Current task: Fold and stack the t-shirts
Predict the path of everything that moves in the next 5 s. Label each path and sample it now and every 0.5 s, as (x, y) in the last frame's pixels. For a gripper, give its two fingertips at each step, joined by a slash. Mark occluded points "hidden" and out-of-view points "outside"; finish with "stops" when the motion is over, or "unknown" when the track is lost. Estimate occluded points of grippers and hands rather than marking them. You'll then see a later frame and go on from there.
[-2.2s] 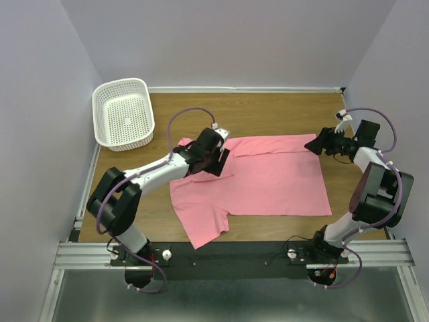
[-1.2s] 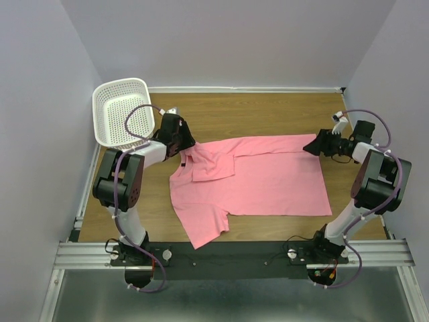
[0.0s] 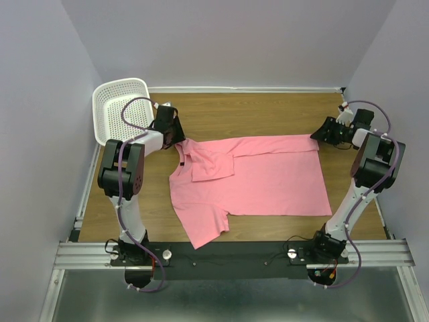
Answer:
robot's left gripper: (176, 139)/(183, 137) (180, 138)/(186, 136) (184, 137)/(184, 137) (180, 134)/(180, 134) (176, 126)/(176, 126) (172, 126)/(178, 124) (173, 138)/(178, 136) (175, 144)/(180, 142) (179, 143)/(181, 143) stops

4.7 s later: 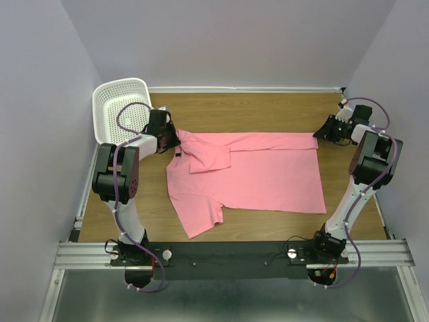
robot's left gripper: (180, 142)/(180, 142) (177, 143)/(177, 143) (173, 143)/(175, 142) (152, 134)/(169, 131) (170, 167)/(178, 164) (154, 151)/(162, 149) (144, 156)/(154, 155) stops
robot's right gripper: (313, 135)/(316, 136) (313, 135)/(316, 136) (313, 135)/(316, 136) (312, 136)/(327, 135) (267, 178)/(272, 162) (211, 188)/(209, 172) (193, 180)/(192, 166) (193, 176)/(192, 164) (193, 170)/(193, 170) (193, 172)/(193, 172) (195, 180)/(195, 176)

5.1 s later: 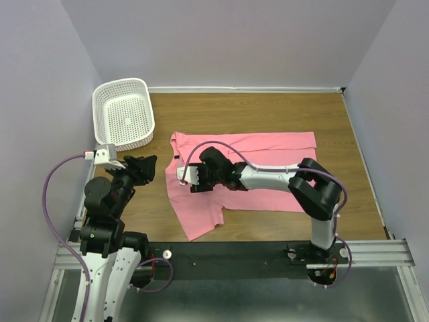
pink t-shirt: (241, 176) (241, 176) (241, 176) (242, 175) (244, 172) (246, 171) stops
robot's left gripper: (145, 156)/(156, 155) (145, 157)/(161, 156) (143, 158)/(159, 160) (143, 147)/(165, 162) (182, 158)/(189, 175) (208, 174)/(210, 190) (212, 183)/(214, 195) (208, 179)/(213, 190) (206, 182)/(206, 182) (211, 180)/(211, 181) (206, 177)/(216, 195)
robot's right gripper: (196, 186)/(195, 172) (216, 232)/(205, 218) (209, 232)/(203, 224) (206, 220)/(206, 220) (210, 194)/(210, 194) (211, 177)/(211, 177) (209, 169)/(209, 169) stops

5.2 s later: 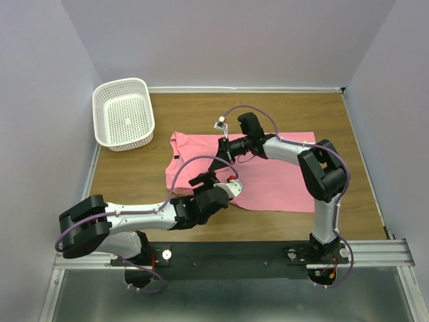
robot's left gripper: (202, 174)/(213, 189) (205, 178)/(205, 178) (206, 177)/(206, 177) (209, 177)/(209, 177) (210, 180)/(210, 180) (208, 178)/(208, 178) (207, 179)/(207, 179) stops
robot's right gripper: (209, 170)/(209, 170) (209, 170)/(209, 170) (209, 170)/(209, 170) (221, 167)/(224, 154) (289, 211)/(290, 192) (305, 213)/(306, 202) (306, 211)/(306, 211) (288, 181)/(288, 181) (284, 172)/(286, 167) (291, 194)/(294, 189) (295, 192)/(297, 188)

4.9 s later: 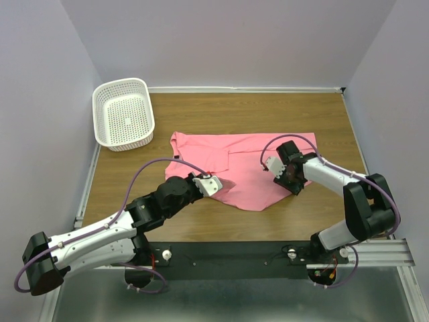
robot's left gripper: (205, 177)/(205, 177) (205, 177)/(205, 177) (201, 172)/(201, 172) (189, 162)/(189, 162) (187, 161)/(187, 161) (186, 163)/(186, 163) (190, 166)/(190, 166) (187, 161)/(187, 161) (185, 154)/(185, 154) (184, 150)/(184, 150) (186, 149)/(186, 149)
robot's right gripper: (294, 193)/(297, 188) (297, 189)/(298, 188) (305, 181)/(305, 181) (322, 175)/(322, 175) (325, 196)/(325, 196) (333, 199)/(333, 199) (326, 191)/(326, 191) (324, 181)/(324, 181) (324, 176)/(324, 176) (324, 173)/(324, 173) (323, 171)/(323, 171)

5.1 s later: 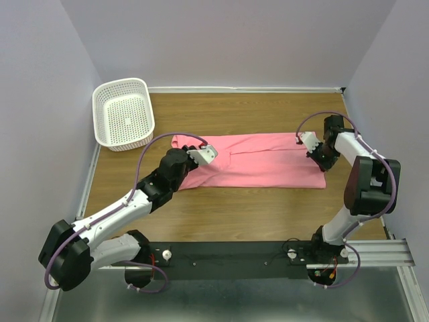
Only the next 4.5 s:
robot's left gripper: (186, 149)/(186, 149) (185, 148)/(185, 148) (186, 148)/(186, 148) (194, 143)/(194, 143) (201, 140)/(201, 140) (202, 136)/(202, 136) (202, 144)/(202, 144) stops
robot's right gripper: (322, 170)/(322, 170) (321, 168)/(321, 168) (320, 168)/(320, 168) (315, 163)/(320, 158) (311, 162)/(317, 157) (294, 162)/(298, 153) (243, 157)/(238, 142) (223, 155)/(219, 141) (208, 156)/(204, 144) (207, 154)/(204, 144)

